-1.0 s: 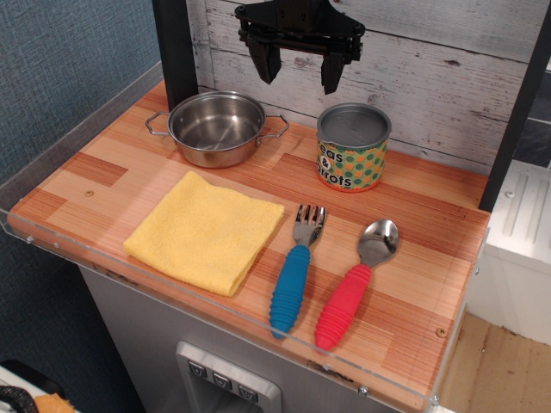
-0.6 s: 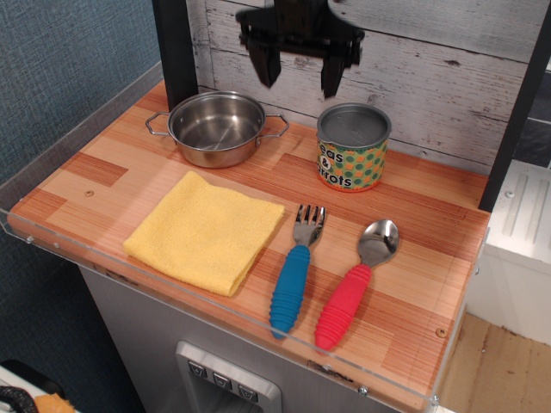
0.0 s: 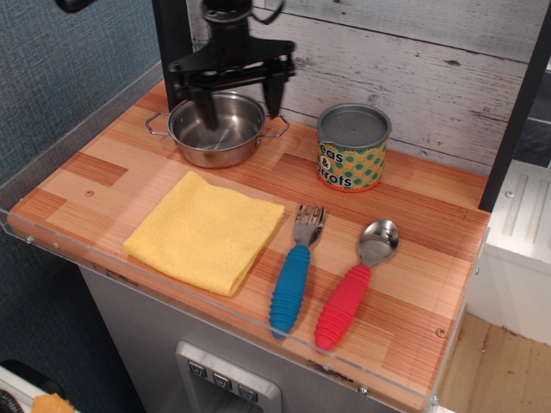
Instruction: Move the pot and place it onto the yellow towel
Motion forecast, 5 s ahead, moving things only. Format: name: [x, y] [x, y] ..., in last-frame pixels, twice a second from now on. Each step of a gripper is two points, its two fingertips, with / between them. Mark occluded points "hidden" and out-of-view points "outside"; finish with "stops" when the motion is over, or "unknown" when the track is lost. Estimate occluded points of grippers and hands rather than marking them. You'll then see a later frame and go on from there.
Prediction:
small steel pot: [217, 129] [217, 129] [217, 129] [217, 129] [217, 129] [218, 129] [225, 127] [216, 130] [209, 120] [206, 140] [203, 161]
black robot gripper: [212, 129]/[274, 117] [171, 131]/[229, 113] [163, 139]/[218, 125] [157, 150]/[210, 136] [159, 157]/[207, 143] [167, 160]/[202, 148] [182, 157]/[195, 146] [171, 156]/[184, 146] [161, 145]/[175, 136] [154, 171]/[169, 162] [147, 197]/[163, 188]

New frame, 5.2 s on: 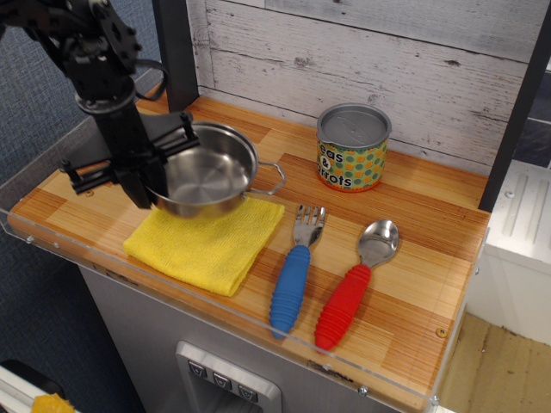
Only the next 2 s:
small steel pot: [202, 169] [207, 197] [205, 206] [203, 212] [201, 217]
black robot gripper: [145, 207]/[161, 198] [153, 238]/[169, 227] [156, 250]/[170, 239] [139, 249]/[174, 231] [123, 248]/[178, 223]

